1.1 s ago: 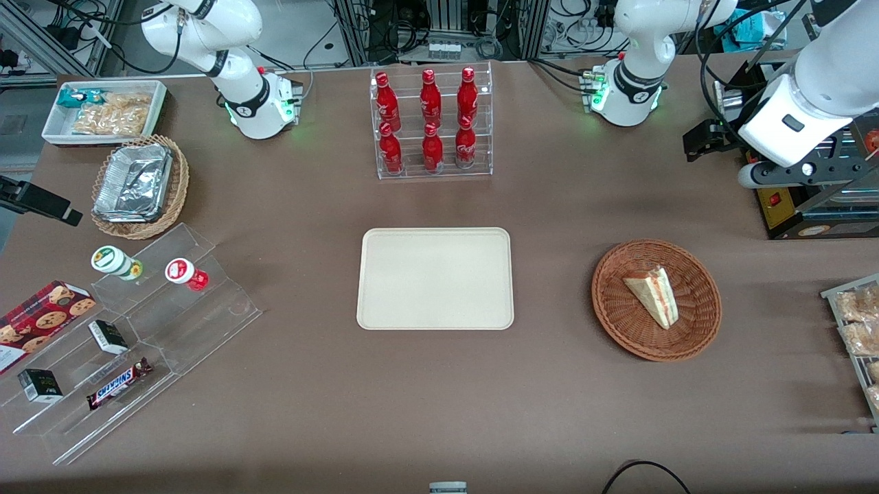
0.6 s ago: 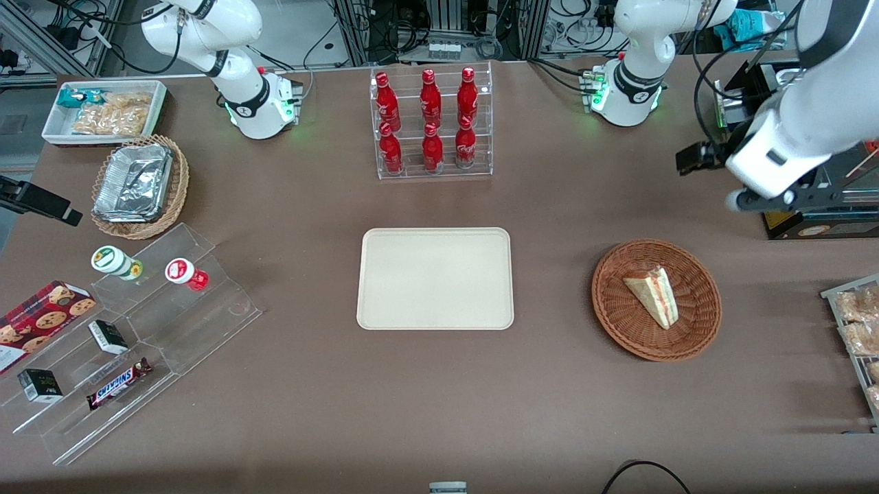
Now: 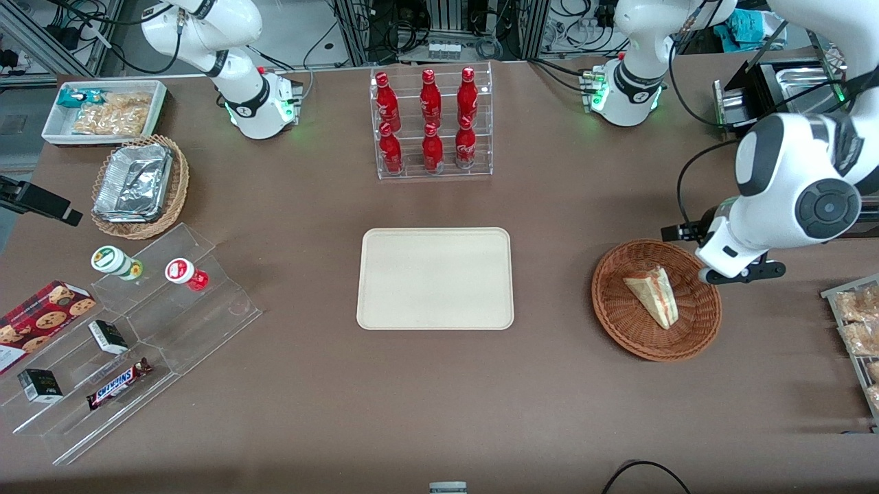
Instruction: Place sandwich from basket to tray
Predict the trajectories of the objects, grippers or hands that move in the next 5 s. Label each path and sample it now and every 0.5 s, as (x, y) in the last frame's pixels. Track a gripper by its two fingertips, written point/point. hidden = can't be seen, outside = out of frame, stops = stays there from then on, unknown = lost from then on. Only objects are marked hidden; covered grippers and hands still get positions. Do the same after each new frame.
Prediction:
triangular sandwich: (654, 295) (654, 295) (654, 296) (654, 299) (633, 299) (573, 282) (462, 264) (438, 270) stops
gripper: (669, 236)/(713, 229) (661, 270)/(695, 249) (648, 298)/(676, 275) (634, 299)/(660, 278) (645, 299)/(655, 290) (575, 263)/(582, 261) (457, 241)/(464, 240) (432, 252)/(444, 252) (441, 265)/(480, 262) (556, 250)/(606, 240) (695, 237)/(750, 227)

